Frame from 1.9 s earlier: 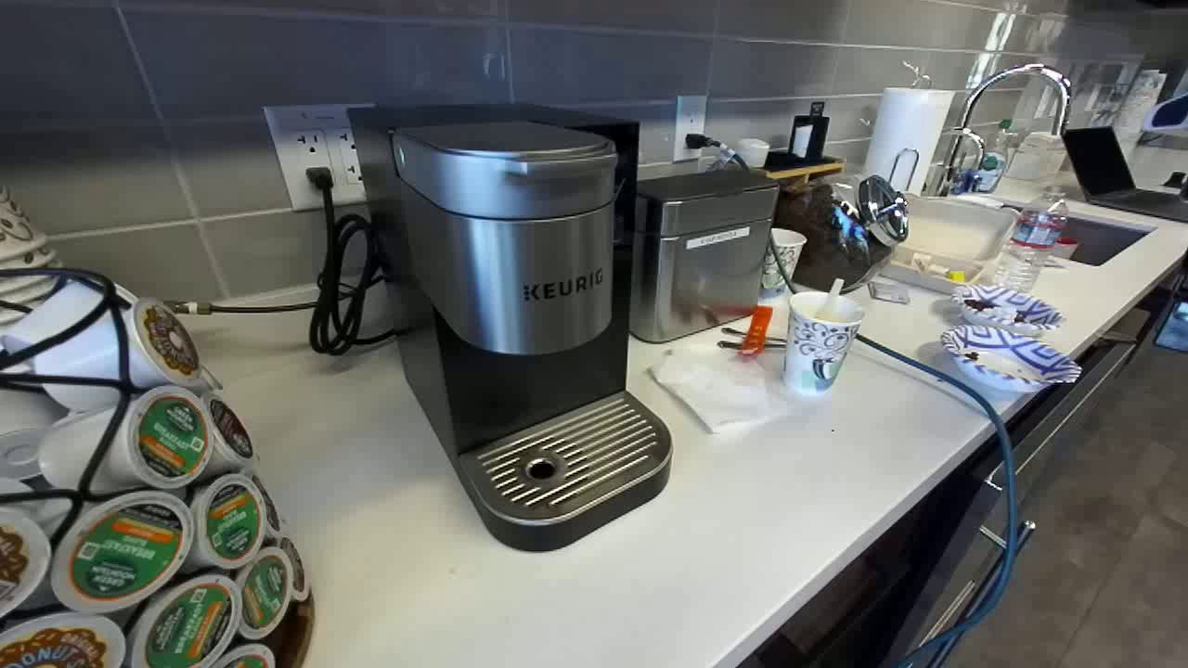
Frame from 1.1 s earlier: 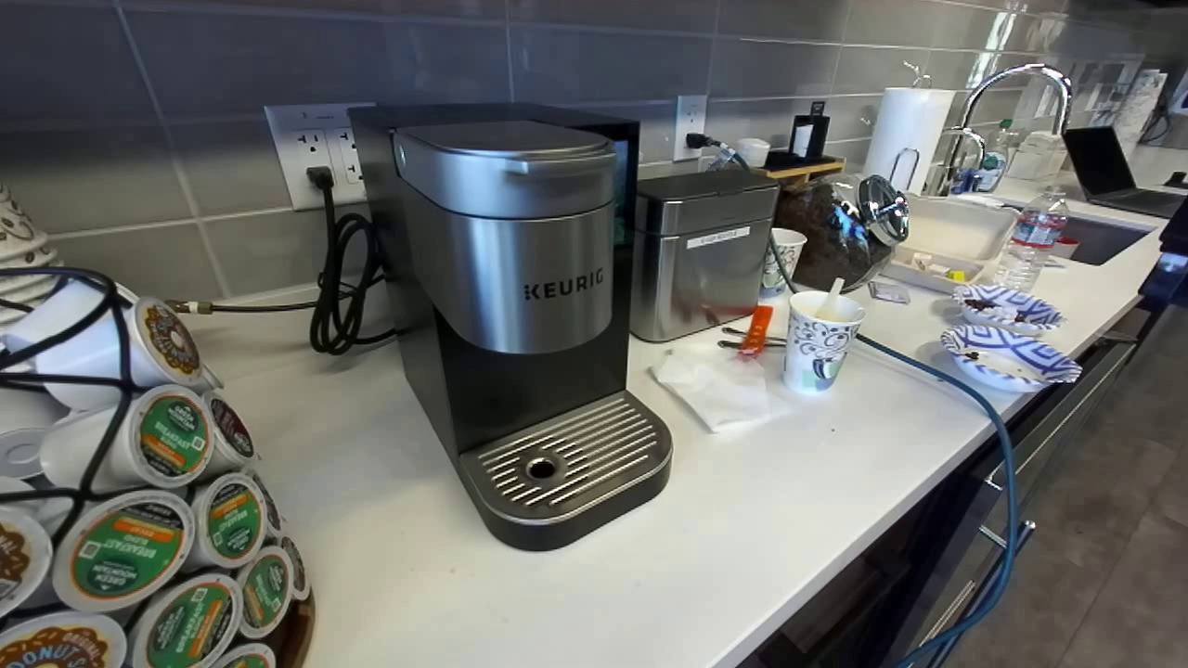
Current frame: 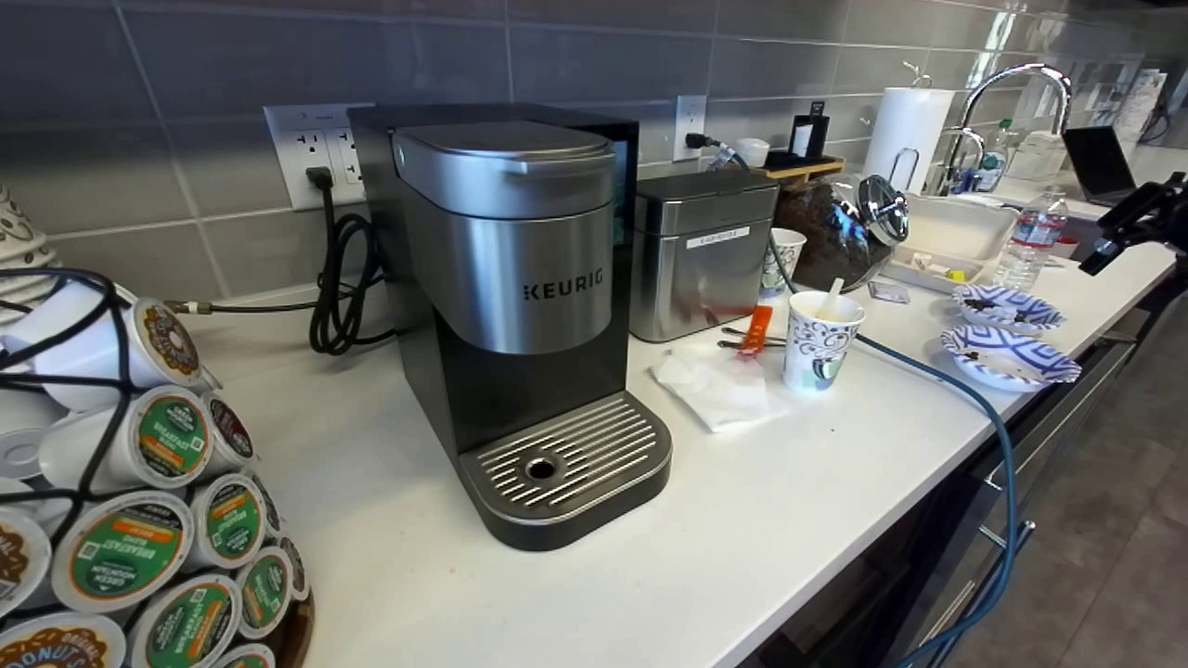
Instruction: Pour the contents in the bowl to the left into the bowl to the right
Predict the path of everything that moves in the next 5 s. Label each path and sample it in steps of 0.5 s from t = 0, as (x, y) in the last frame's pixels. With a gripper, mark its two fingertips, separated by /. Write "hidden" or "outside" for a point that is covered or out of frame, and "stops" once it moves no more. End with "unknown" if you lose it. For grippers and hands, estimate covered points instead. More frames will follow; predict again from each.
blue patterned paper bowl: (1010, 358) (1010, 358) (1010, 358) (1017, 357) (1024, 344) (1032, 280) (1044, 240) (1059, 221) (1080, 234) (1092, 235) (1093, 218)
gripper: (1143, 308)/(1087, 277) (1094, 348)/(1039, 312) (1072, 368)/(1022, 335) (1057, 374)/(1035, 361) (1063, 370)/(1060, 369) (1071, 331)/(1068, 330) (1084, 202)/(1081, 200) (1096, 206)/(1093, 204) (1135, 249)/(1131, 248) (1150, 240)/(1145, 240) (1137, 219)/(1132, 219)

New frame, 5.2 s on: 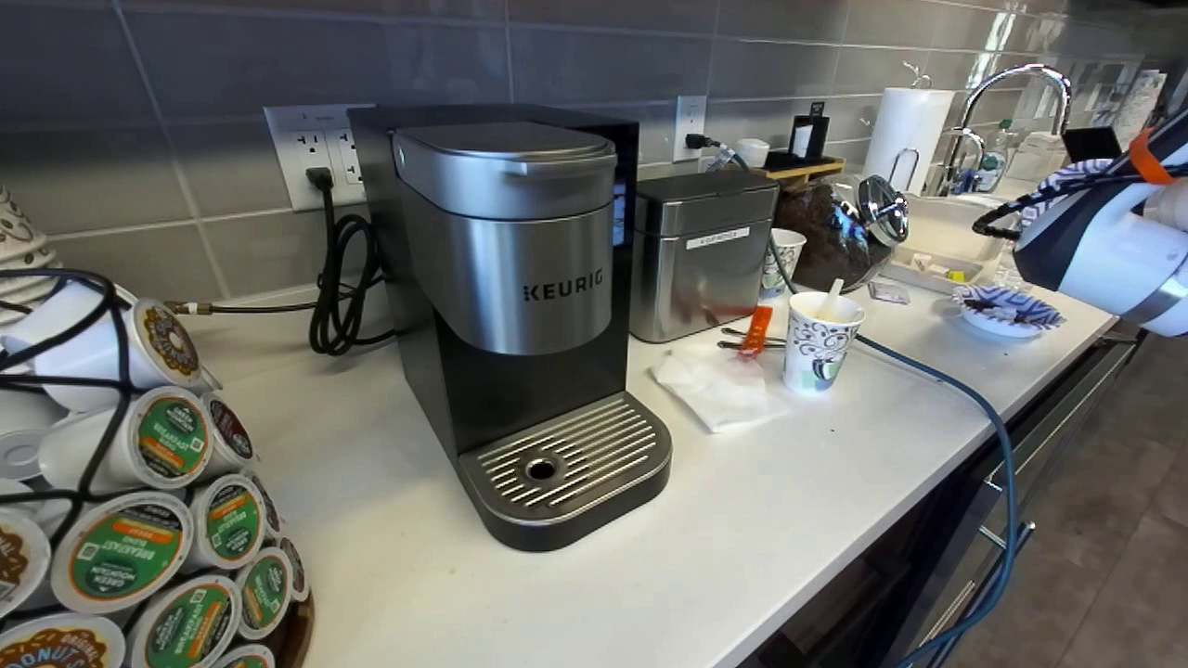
blue patterned paper bowl: (1091, 210) (1087, 205) (1075, 212) (1073, 177) (1084, 195) (1093, 193) (1106, 180) (1066, 242) (1012, 319) stops
gripper: (1140, 210)/(1135, 211) (1155, 202)/(1150, 202) (1125, 210)/(1120, 211) (1125, 165)/(1120, 167) (1143, 185)/(1137, 186) (1140, 190)/(1135, 190) (1171, 169)/(1166, 169) (1108, 251)/(1104, 251) (1037, 329)/(1034, 328) (1038, 310)/(1036, 309) (1036, 332)/(1034, 332)

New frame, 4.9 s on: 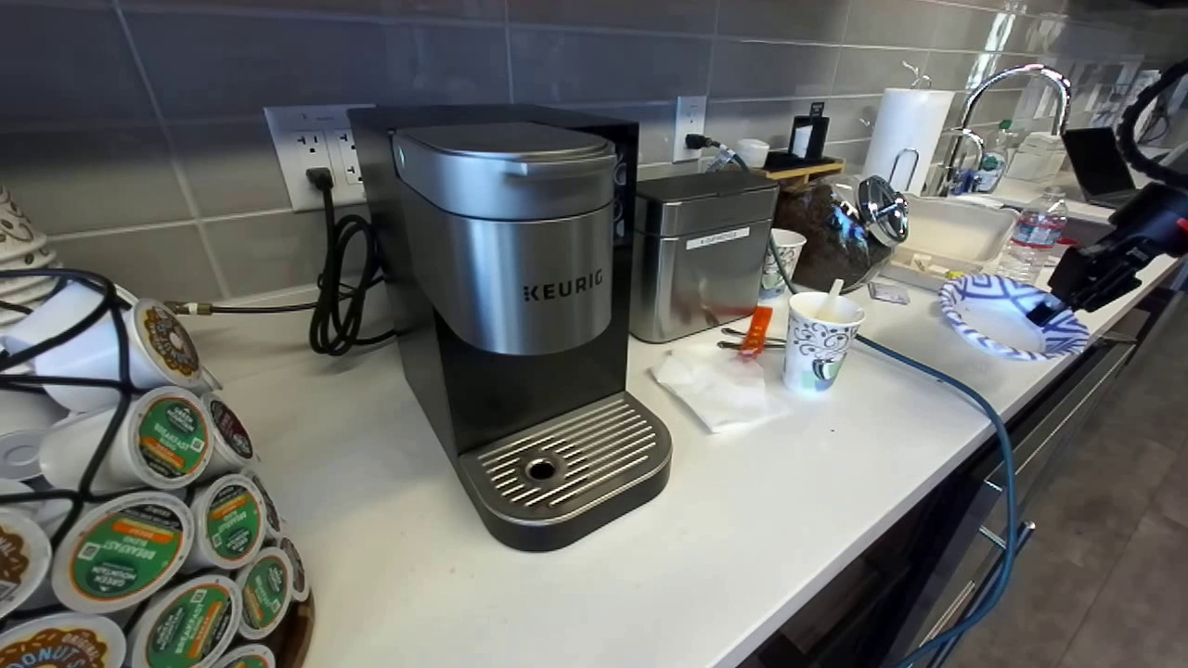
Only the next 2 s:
blue patterned paper bowl: (1013, 317) (1009, 354) (995, 382) (966, 395) (937, 408)
gripper: (1036, 324)/(1034, 323) (1044, 376)/(1042, 376) (1007, 371)/(1005, 371) (983, 388)/(981, 388) (970, 401)/(961, 399)

